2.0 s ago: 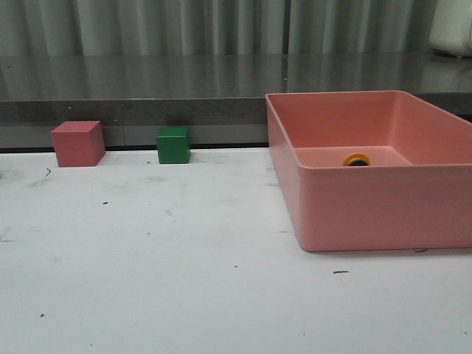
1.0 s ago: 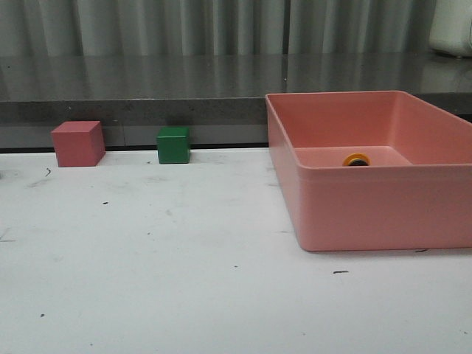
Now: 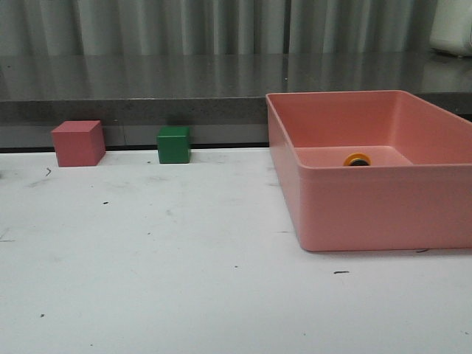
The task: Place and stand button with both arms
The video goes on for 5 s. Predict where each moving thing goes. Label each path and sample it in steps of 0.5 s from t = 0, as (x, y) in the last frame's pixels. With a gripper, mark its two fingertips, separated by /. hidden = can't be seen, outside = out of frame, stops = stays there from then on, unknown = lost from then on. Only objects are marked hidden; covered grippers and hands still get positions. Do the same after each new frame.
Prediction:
yellow-capped push button: (361, 178) (361, 178) (361, 178) (361, 178) (361, 178) (361, 178) (361, 178) (364, 152) (329, 68) (193, 40) (125, 159)
right gripper: outside outside outside outside outside (347, 150)/(408, 147) (347, 173)/(383, 170) (348, 159)/(374, 155) (311, 75)/(337, 71) (170, 44)/(202, 41) (101, 165)/(142, 167)

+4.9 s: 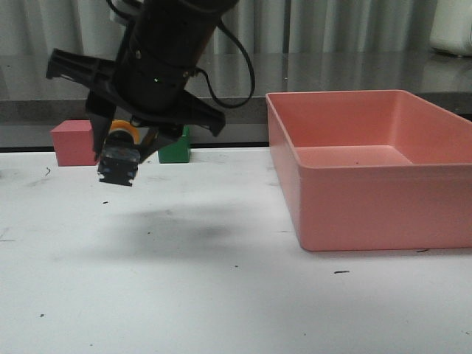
yellow-capped push button: (120, 153) (163, 211) (159, 213) stops
left gripper: outside outside outside outside outside outside outside outside (0, 63)/(27, 49) (44, 117)/(88, 107) (105, 192)/(174, 188)
right gripper: (97, 159)/(137, 161) (143, 216)/(179, 217) (120, 154)/(170, 162) (106, 114)/(164, 128) outside outside outside outside outside outside outside

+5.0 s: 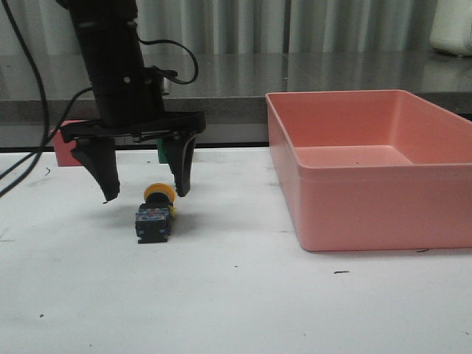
yellow-capped push button: (156, 214) (156, 214) (155, 212) (154, 129) (106, 85) (45, 84) (65, 150) (81, 204) (78, 207) stops
left gripper: (111, 199)/(182, 195) (134, 212)/(189, 209) (146, 207)/(179, 207) (146, 121)/(178, 119) (105, 70)/(128, 62) (51, 62)/(63, 50) (83, 140)/(85, 122) (108, 204)/(103, 181) (108, 211)/(115, 189) outside outside

